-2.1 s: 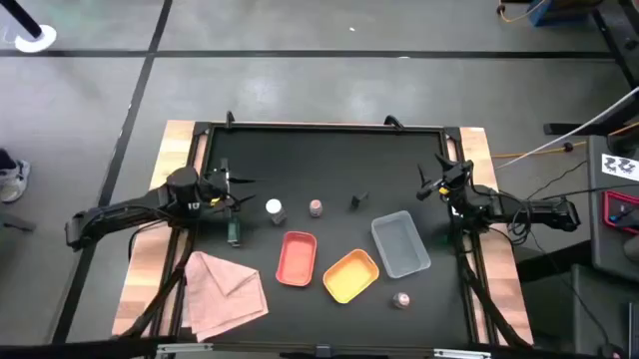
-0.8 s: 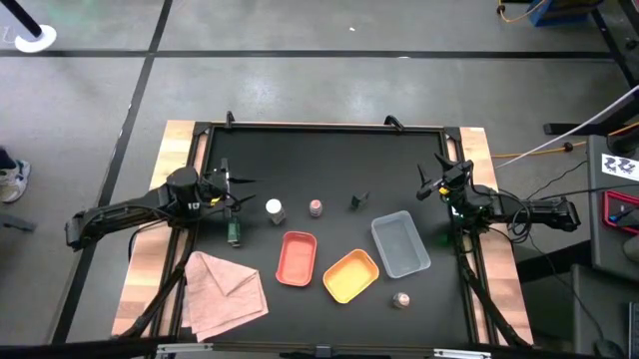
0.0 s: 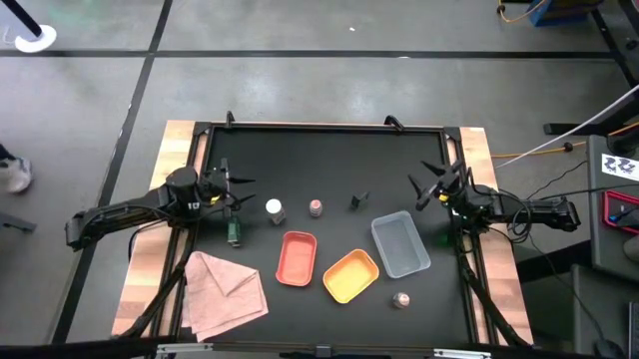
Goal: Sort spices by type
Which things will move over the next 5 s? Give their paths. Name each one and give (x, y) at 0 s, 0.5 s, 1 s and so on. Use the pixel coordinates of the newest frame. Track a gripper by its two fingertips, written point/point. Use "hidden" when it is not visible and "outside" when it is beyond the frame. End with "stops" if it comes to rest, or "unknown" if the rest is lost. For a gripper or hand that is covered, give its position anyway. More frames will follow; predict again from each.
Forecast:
dark rectangular spice container: (359, 200) (359, 200) (359, 200) (359, 200) (359, 200) (359, 200) (359, 200) (359, 201) (359, 206) (357, 229) (359, 258)
robot's right gripper: (408, 175)/(421, 162) (405, 179)/(417, 165) (404, 190)/(410, 172) (399, 190)/(405, 170) (380, 193)/(382, 173) (367, 197)/(364, 178) (365, 202)/(360, 186) (364, 198)/(361, 190) (363, 196)/(360, 188) (366, 238)/(364, 230) (366, 264)/(364, 255)

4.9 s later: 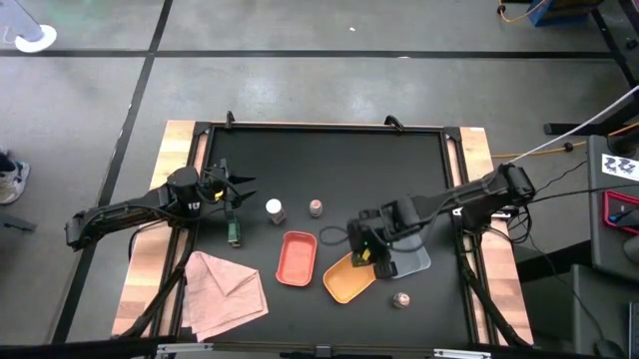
dark rectangular spice container: (359, 257) (358, 262) (356, 262) (355, 257) (352, 245) (350, 236) stops
yellow tray: (350, 276) (350, 276) (350, 276) (350, 272) (349, 260) (348, 250) stops
robot's right gripper: (367, 260)/(365, 251) (364, 266)/(360, 258) (362, 260)/(357, 252) (361, 257)/(356, 249) (358, 247)/(353, 239) (356, 235)/(351, 227) (358, 240)/(353, 233) (357, 241)/(350, 232) (357, 236)/(350, 226) (357, 226)/(350, 215) (334, 209)/(330, 197)

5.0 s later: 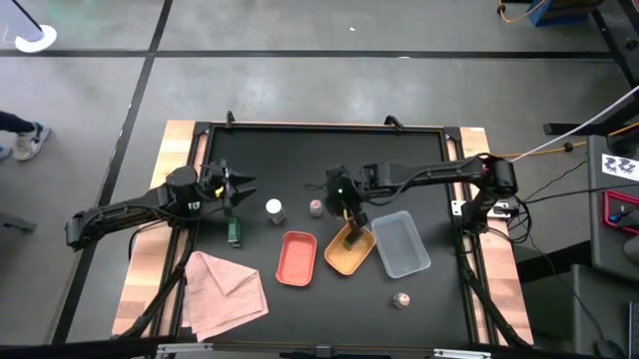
robot's right gripper: (334, 209)/(330, 197) (317, 205)/(316, 194) (314, 211)/(314, 199) (312, 212)/(312, 201) (312, 209)/(312, 198) (314, 205)/(314, 193) (315, 200)/(315, 188) (314, 199)/(315, 188) (315, 200)/(315, 189) (315, 202)/(316, 189) (320, 205)/(321, 187)

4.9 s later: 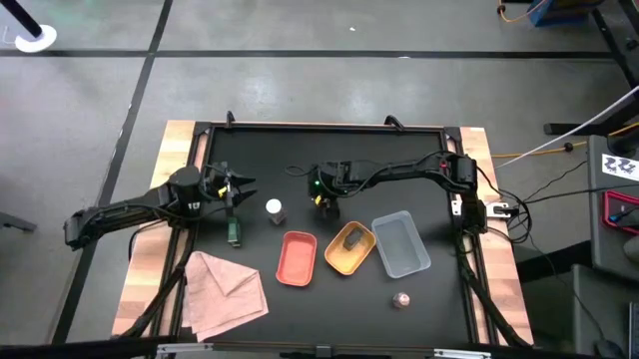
robot's right gripper: (320, 205)/(321, 187) (319, 206)/(319, 191) (320, 202)/(320, 191) (333, 195)/(334, 183) (359, 193)/(363, 181) (382, 213)/(389, 202) (396, 233)/(405, 225) (391, 237)/(400, 230) (390, 238)/(401, 229) (389, 237)/(402, 226) (390, 237)/(405, 225)

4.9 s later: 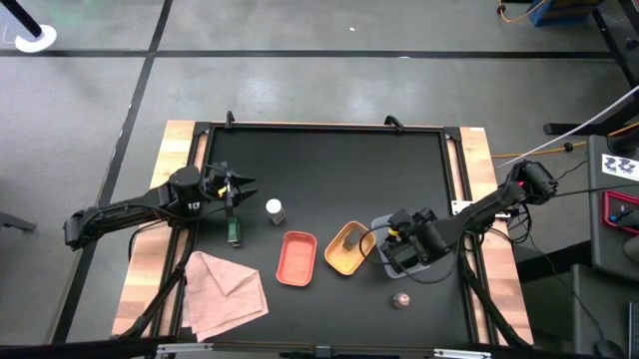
robot's right gripper: (389, 236)/(404, 224) (397, 254)/(411, 240) (399, 291)/(414, 279) (395, 308)/(411, 297) (393, 309)/(408, 298) (394, 308)/(404, 301) (398, 311)/(407, 304) (400, 284)/(409, 276) (404, 255)/(411, 244) (403, 259)/(408, 248) (403, 262)/(409, 250)

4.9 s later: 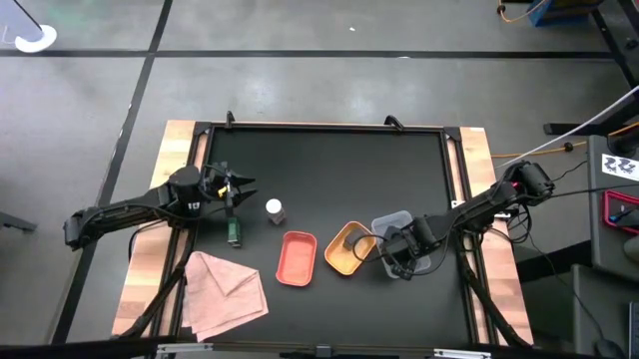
robot's left gripper: (255, 182)/(257, 192) (255, 182)/(257, 192) (255, 182)/(257, 191) (255, 179)/(256, 188) (255, 178)/(256, 187) (245, 177)/(247, 186) (259, 185)/(262, 194) (266, 204)/(265, 215) (265, 197)/(267, 208) (266, 198)/(269, 208) (270, 196)/(273, 207)
robot's right gripper: (403, 262)/(408, 250) (403, 261)/(409, 248) (403, 260)/(408, 247) (408, 265)/(413, 252) (413, 261)/(419, 248) (409, 252)/(414, 239) (405, 237)/(409, 222) stops

